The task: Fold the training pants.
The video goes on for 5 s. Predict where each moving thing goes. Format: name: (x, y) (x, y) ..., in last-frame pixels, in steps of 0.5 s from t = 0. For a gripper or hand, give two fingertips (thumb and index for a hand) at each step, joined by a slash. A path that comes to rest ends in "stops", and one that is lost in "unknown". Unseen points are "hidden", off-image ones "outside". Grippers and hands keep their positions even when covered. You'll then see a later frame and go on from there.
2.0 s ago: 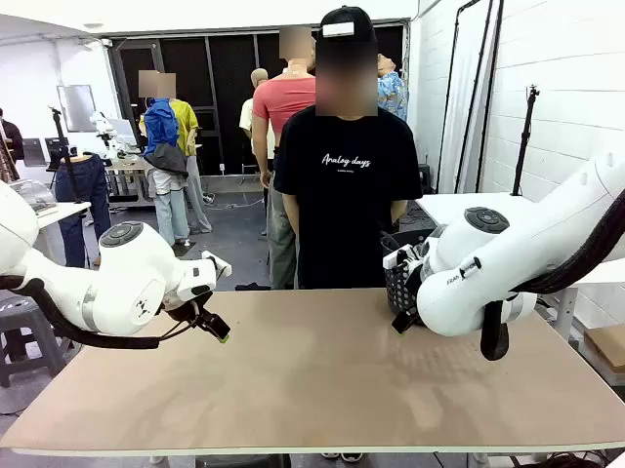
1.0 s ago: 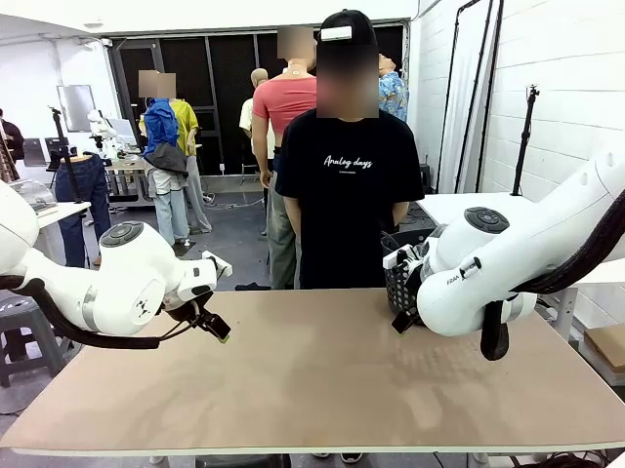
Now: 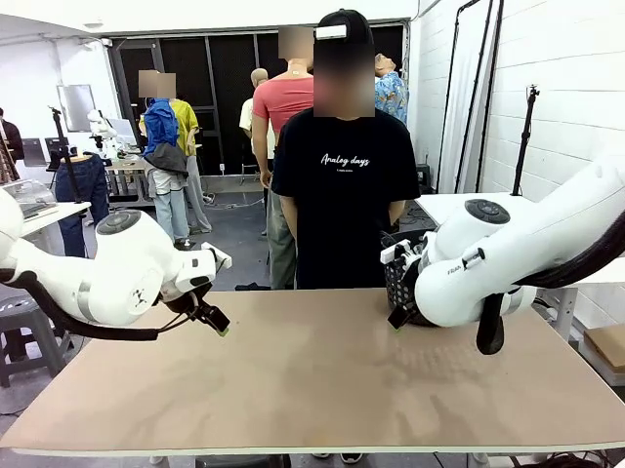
gray training pants: (427, 275) (427, 275) (427, 275) (427, 275) (427, 275) (427, 275) (427, 276) (427, 277) (428, 271) (427, 224) (390, 149)
hand on the left: outside outside (296, 288)/(291, 298) (297, 290)/(292, 301) (307, 285)/(302, 295) (356, 239)/(363, 238) (420, 237)/(435, 234) (438, 270)/(446, 271) (435, 261)/(441, 260) (415, 206)/(421, 205) (363, 133)/(371, 144)
robot's left gripper: (224, 333)/(197, 318) (212, 299)/(185, 284) (211, 272)/(182, 257) stops
robot's right gripper: (422, 310)/(395, 328) (432, 271)/(403, 286) (434, 248)/(404, 265) (435, 236)/(405, 254) stops

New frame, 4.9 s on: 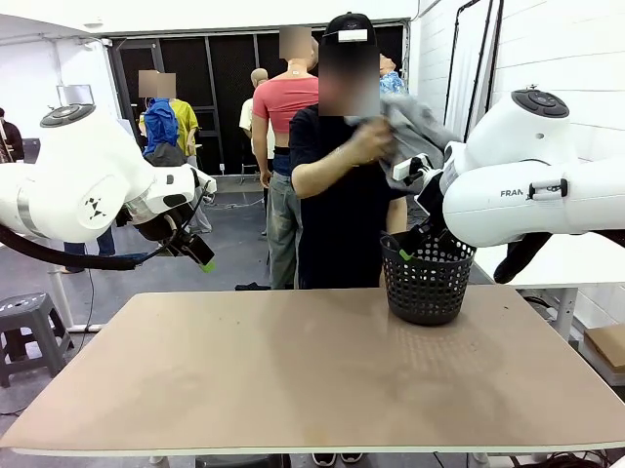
gray training pants: (410, 138) (311, 189) (315, 246) (310, 244) (305, 242) (313, 250) (320, 257) (319, 257) (322, 285) (306, 224) (311, 221)
hand on the left: (383, 123)/(392, 136) (286, 172)/(288, 180) (290, 199)/(287, 210) (288, 190)/(286, 202) (286, 180)/(284, 194) (284, 191)/(281, 207) (279, 195)/(279, 212) (270, 184)/(275, 201) (275, 220)/(275, 233) (233, 150)/(235, 164) (262, 132)/(266, 142)
hand on the right: (381, 284)/(385, 295) (363, 178)/(351, 194) (325, 217)/(312, 233) (331, 229)/(319, 244) (336, 240)/(325, 255) (344, 213)/(336, 229) (361, 198)/(354, 217) (376, 200)/(369, 215) (373, 233)/(366, 245) (362, 153)/(355, 167) (368, 132)/(361, 143)

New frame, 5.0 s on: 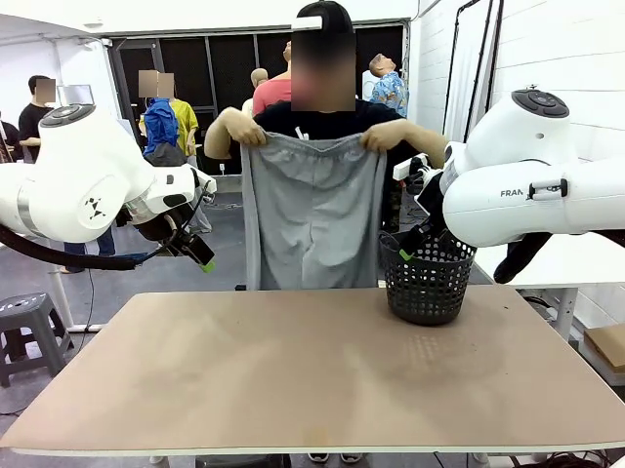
gray training pants: (311, 221) (292, 190) (300, 209) (318, 214) (327, 209) (321, 208) (302, 207) (301, 203) (299, 202) (299, 197) (302, 202)
hand on the left: (262, 132)/(266, 142) (205, 79)/(206, 99) (271, 78)/(255, 95) (297, 96)/(287, 107) (303, 102)/(297, 112) (293, 115)/(297, 137) (294, 107)/(295, 124) (296, 93)/(292, 110) (296, 93)/(294, 112) (296, 80)/(291, 100) (311, 93)/(304, 110)
hand on the right: (368, 132)/(361, 143) (349, 84)/(345, 97) (322, 89)/(323, 105) (320, 104)/(319, 122) (326, 107)/(321, 124) (331, 111)/(324, 120) (318, 113)/(308, 127) (329, 146)/(315, 162) (337, 188)/(321, 203) (346, 234)/(338, 249) (340, 188)/(330, 200)

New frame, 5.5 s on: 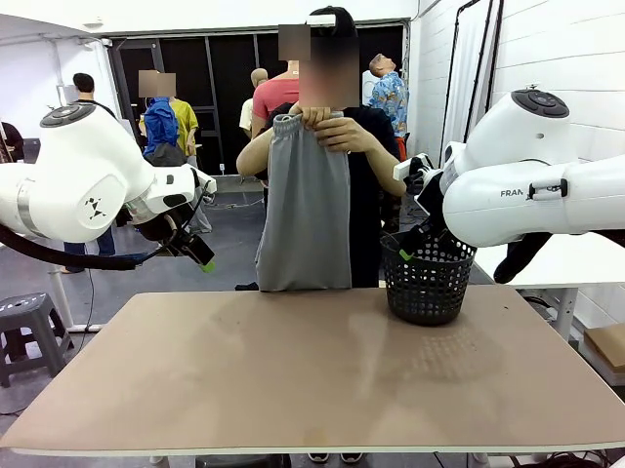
gray training pants: (307, 209) (307, 220) (304, 225) (292, 217) (290, 213) (296, 209) (292, 206) (305, 210) (311, 215) (311, 221) (311, 228)
hand on the left: (329, 111)/(321, 127) (287, 139)/(288, 158) (295, 147)/(298, 167) (310, 131)/(292, 157) (291, 128)/(287, 147) (307, 113)/(301, 142) (310, 99)/(293, 137) (338, 112)/(317, 144) (350, 123)/(327, 153) (351, 133)/(326, 162) (352, 142)/(325, 172)
hand on the right: (331, 119)/(315, 127) (323, 145)/(309, 157) (311, 151)/(298, 162) (356, 153)/(363, 166) (382, 273)/(387, 284) outside outside outside outside outside outside
robot's left gripper: (209, 269)/(180, 253) (209, 269)/(180, 253) (209, 269)/(180, 253) (209, 269)/(180, 253) (209, 269)/(180, 253) (209, 269)/(180, 253) (209, 269)/(180, 253) (209, 269)/(180, 253) (209, 269)/(180, 253) (205, 271)/(181, 248) (191, 270)/(180, 241)
robot's right gripper: (435, 237)/(405, 255) (435, 237)/(405, 255) (435, 237)/(405, 255) (435, 237)/(405, 255) (435, 237)/(405, 255) (435, 237)/(405, 255) (435, 237)/(405, 255) (435, 237)/(405, 255) (435, 237)/(405, 255) (434, 231)/(407, 252) (436, 226)/(423, 256)

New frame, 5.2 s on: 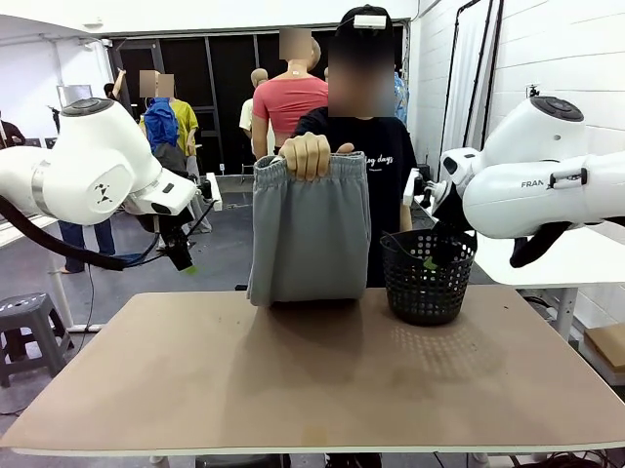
gray training pants: (311, 230) (313, 235) (315, 237) (317, 238) (318, 239) (318, 241) (318, 242) stops
hand on the left: (353, 146)/(324, 175) (355, 152)/(328, 180) (359, 154)/(331, 182) (352, 161)/(334, 184) (347, 166)/(337, 186) (347, 168)/(338, 188) (347, 169)/(337, 190) (345, 172)/(335, 192) (345, 172)/(335, 192) (344, 170)/(334, 190) (342, 173)/(330, 191)
robot's left gripper: (193, 272)/(187, 243) (196, 270)/(191, 242) (203, 281)/(200, 253) (216, 280)/(217, 253) (235, 281)/(237, 253) (250, 274)/(250, 250) (260, 269)/(261, 245) (278, 254)/(277, 233) (285, 247)/(284, 226) (290, 239)/(291, 218) (296, 239)/(297, 219)
robot's right gripper: (436, 235)/(429, 266) (439, 235)/(435, 266) (422, 244)/(419, 275) (411, 249)/(409, 279) (398, 244)/(395, 273) (387, 245)/(384, 273) (373, 238)/(371, 265) (360, 234)/(361, 261) (357, 220)/(358, 247) (349, 217)/(354, 242) (336, 214)/(343, 238)

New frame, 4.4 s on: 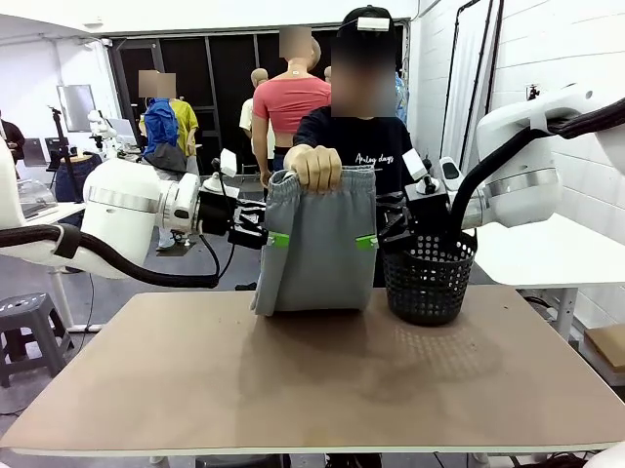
hand on the left: (345, 170)/(335, 189) (342, 173)/(330, 191) (342, 175)/(328, 193) (347, 175)/(327, 196) (353, 175)/(327, 198) (356, 175)/(327, 198) (353, 166)/(331, 175) (347, 154)/(332, 148) outside outside outside
robot's left gripper: (289, 240)/(290, 219) (295, 238)/(295, 218) (299, 234)/(300, 217) (299, 228)/(300, 220) stops
robot's right gripper: (351, 217)/(355, 242) (338, 215)/(344, 239) (333, 216)/(340, 236) (329, 218)/(332, 224) (329, 222)/(329, 223) stops

